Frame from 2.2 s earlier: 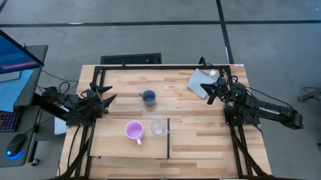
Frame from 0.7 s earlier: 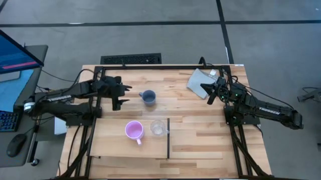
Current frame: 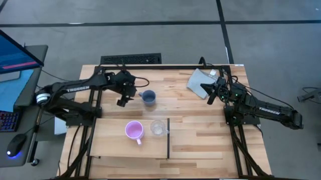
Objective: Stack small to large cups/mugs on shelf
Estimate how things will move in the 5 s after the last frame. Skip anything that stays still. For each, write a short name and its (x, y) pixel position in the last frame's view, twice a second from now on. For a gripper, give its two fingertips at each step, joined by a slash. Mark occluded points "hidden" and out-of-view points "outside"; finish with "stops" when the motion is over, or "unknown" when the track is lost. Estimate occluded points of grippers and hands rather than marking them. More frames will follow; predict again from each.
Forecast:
gray-blue mug: (148, 98) (148, 98) (148, 98) (148, 98) (148, 97) (148, 96) (148, 96) (147, 95) (143, 91) (137, 86) (128, 87)
robot's left gripper: (136, 91)/(134, 98) (141, 91)/(137, 99) (144, 93)/(139, 99) (145, 94)/(140, 100) (146, 95)/(142, 100) (146, 97)/(144, 100) (145, 98)/(144, 99) (144, 99)/(144, 99) (142, 97)/(142, 97) (135, 91)/(135, 92) (130, 87)/(129, 87)

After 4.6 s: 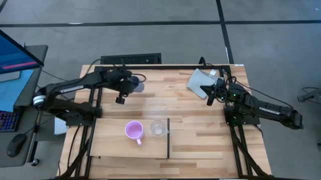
gray-blue mug: (135, 84) (127, 88) (118, 91) (109, 94) (109, 106) (110, 118) (110, 127) (109, 130) (109, 130) stops
robot's left gripper: (134, 90)/(134, 90) (128, 87)/(128, 88) (115, 90)/(115, 90) (106, 98)/(106, 98) (108, 108)/(108, 108) (107, 121)/(107, 121) (110, 133)/(110, 133) (111, 136)/(111, 136) (112, 136)/(112, 137) (113, 137)/(113, 137) (112, 138)/(112, 140)

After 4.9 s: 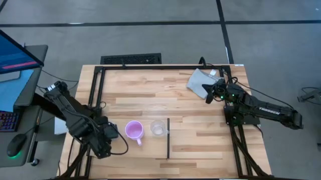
robot's left gripper: (111, 138)/(111, 140) (113, 137)/(113, 140) (112, 136)/(113, 143) (113, 134)/(114, 141) (110, 130)/(111, 137) (112, 109)/(113, 110) (103, 81)/(103, 81) (97, 74)/(97, 74) (97, 72)/(97, 72) stops
robot's right gripper: (202, 85)/(202, 85) (202, 85)/(202, 85) (202, 85)/(202, 85) (202, 85)/(202, 85) (202, 85)/(202, 85) (202, 85)/(202, 85) (202, 85)/(202, 85) (202, 81)/(203, 80) (206, 75)/(206, 75) (201, 73)/(202, 72) (196, 74)/(197, 74)

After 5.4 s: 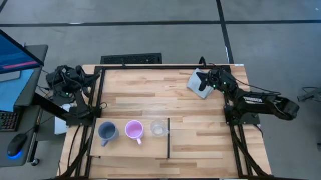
robot's left gripper: (100, 75)/(100, 75) (102, 79)/(102, 79) (104, 83)/(104, 83) (110, 93)/(110, 93) (111, 98)/(111, 98) (113, 101)/(113, 101) (114, 104)/(114, 104) (115, 106)/(115, 106) (115, 108)/(115, 108) stops
robot's right gripper: (196, 73)/(196, 73) (195, 78)/(196, 78) (197, 77)/(197, 77) (197, 76)/(197, 76) (197, 76)/(197, 76) (196, 78)/(196, 78) (195, 79)/(196, 79) (195, 80)/(195, 80) (195, 83)/(195, 83) (198, 82)/(198, 82) (198, 85)/(198, 84)

